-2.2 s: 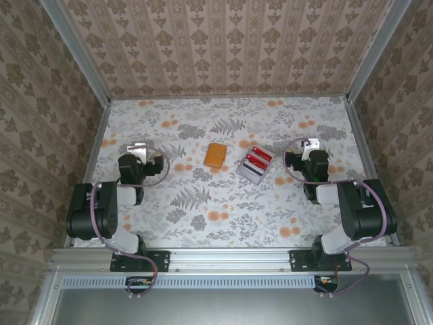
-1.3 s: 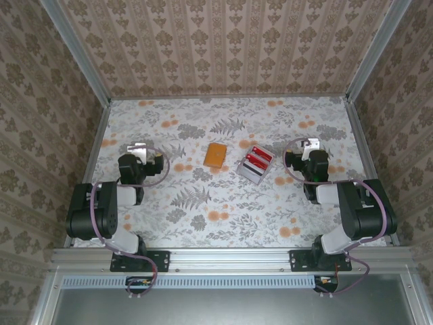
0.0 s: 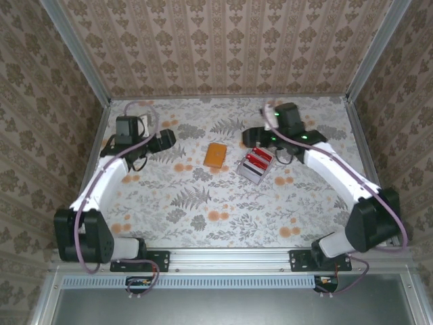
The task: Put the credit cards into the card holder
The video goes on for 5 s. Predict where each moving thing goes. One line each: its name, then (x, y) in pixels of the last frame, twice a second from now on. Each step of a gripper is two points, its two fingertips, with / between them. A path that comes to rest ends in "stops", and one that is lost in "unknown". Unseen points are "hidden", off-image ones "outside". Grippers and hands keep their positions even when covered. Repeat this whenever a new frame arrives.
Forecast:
orange card holder: (215, 155) (215, 155) (215, 155) (215, 156) (215, 158) (214, 165) (212, 176) (210, 173) (212, 173) (214, 175) (217, 177)
robot's left gripper: (151, 144)/(171, 138) (170, 141)/(188, 133) (178, 146)/(196, 139) (174, 149)/(191, 142) (174, 150)/(191, 143) (181, 159)/(197, 152) (183, 162)/(198, 158) (189, 164)/(205, 161) (195, 171)/(209, 168) (203, 169)/(216, 167) (204, 171)/(217, 169)
robot's right gripper: (245, 136)/(262, 134) (218, 158)/(228, 153) (212, 156)/(222, 151) (212, 157)/(221, 152) (217, 155)/(218, 154) (216, 166)/(217, 165) (218, 174)/(219, 174) (215, 167)/(216, 167) (219, 165)/(220, 165) (219, 158)/(220, 158) (229, 159)/(229, 159)

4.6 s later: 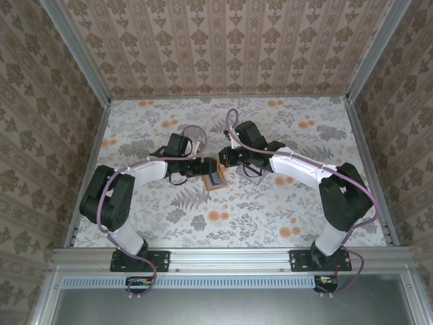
orange card holder: (214, 175) (218, 177) (221, 179) (226, 180) (231, 182) (234, 184) (234, 184) (234, 184) (232, 184) (228, 185) (224, 188)
robot's left gripper: (204, 171)/(216, 169) (203, 171)/(217, 169) (199, 172)/(215, 169) (202, 176)/(215, 173) (206, 177)/(218, 174) (205, 177)/(218, 173) (200, 175)/(213, 171) (198, 177)/(211, 172) (198, 177)/(212, 173) (198, 177)/(211, 173) (194, 179)/(206, 174)
robot's right gripper: (219, 158)/(220, 158) (233, 160)/(234, 160) (247, 178)/(248, 178) (259, 187)/(260, 187) (262, 176)/(267, 176) (254, 172)/(264, 170) (227, 188)/(240, 183) (224, 191)/(239, 186) (225, 188)/(235, 185) (229, 185)/(232, 185) (225, 189)/(228, 189)

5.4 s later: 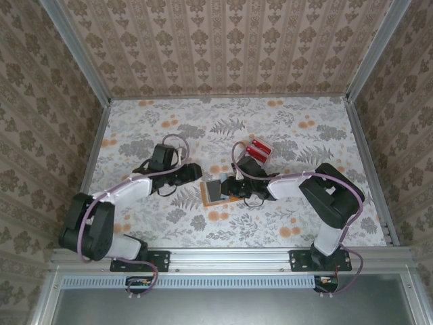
robot's left gripper: (192, 177)/(201, 173) (208, 179)/(215, 176) (211, 187)/(217, 184) (211, 187)/(216, 184) (211, 187)/(216, 184) (211, 187)/(216, 184) (211, 186)/(216, 183) (209, 185)/(215, 182) (207, 183)/(217, 177) (203, 186)/(211, 183) (205, 186)/(213, 182)
robot's right gripper: (221, 190)/(224, 191) (221, 189)/(224, 190) (223, 187)/(230, 189) (237, 188)/(249, 189) (228, 182)/(239, 181) (226, 191)/(237, 190) (221, 191)/(231, 190) (214, 193)/(223, 193) (211, 192)/(219, 192) (212, 191)/(215, 191) (220, 176)/(223, 176)

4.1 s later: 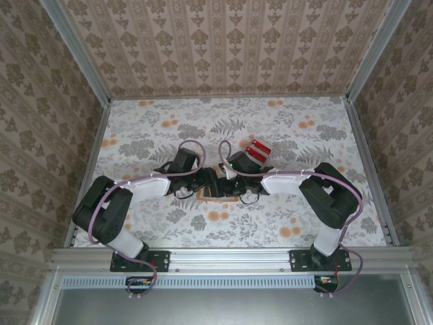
robot's left gripper: (207, 184)/(216, 179) (203, 187)/(211, 183) (205, 186)/(213, 182) (206, 186)/(213, 183) (207, 186)/(212, 185) (208, 187)/(212, 185) (207, 187)/(211, 185) (197, 186)/(202, 184) (200, 175)/(208, 173) (207, 179)/(214, 178) (211, 178)/(211, 178)
robot's right gripper: (211, 192)/(219, 192) (212, 191)/(215, 191) (224, 177)/(228, 177) (230, 191)/(235, 191) (231, 189)/(236, 188) (217, 188)/(222, 188) (216, 187)/(220, 188) (217, 185)/(218, 185) (217, 185)/(218, 185) (218, 187)/(219, 187) (219, 182)/(225, 183)

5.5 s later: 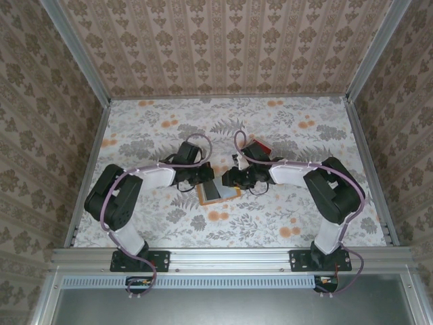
clear tray with red cards: (255, 156) (255, 156) (255, 156) (255, 156) (255, 156) (255, 156) (255, 156) (255, 156) (248, 154) (242, 152) (244, 152)
robot's left gripper: (212, 176)/(213, 176) (213, 174)/(213, 174) (210, 175)/(216, 173) (189, 168)/(201, 163) (185, 169)/(196, 164) (185, 170)/(196, 165) (201, 149)/(212, 146) (236, 148)/(246, 147) (234, 149)/(244, 146) (221, 156)/(231, 153) (226, 158)/(236, 156)
robot's right gripper: (222, 184)/(229, 185) (221, 185)/(228, 187) (213, 185)/(219, 187) (201, 190)/(207, 191) (199, 192)/(206, 192) (200, 190)/(208, 190) (240, 163)/(248, 166) (269, 161)/(275, 166) (243, 169)/(249, 173) (250, 145)/(259, 148) (253, 143)/(263, 145)

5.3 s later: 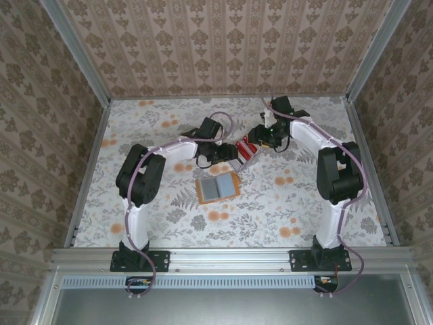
robot's right gripper: (249, 142)/(259, 145) (243, 144)/(253, 146) (243, 145)/(253, 146) (243, 144)/(253, 145) (246, 143)/(253, 143) (246, 142)/(256, 143) (250, 142)/(254, 142) (254, 141)/(254, 141) (255, 140)/(255, 140) stops

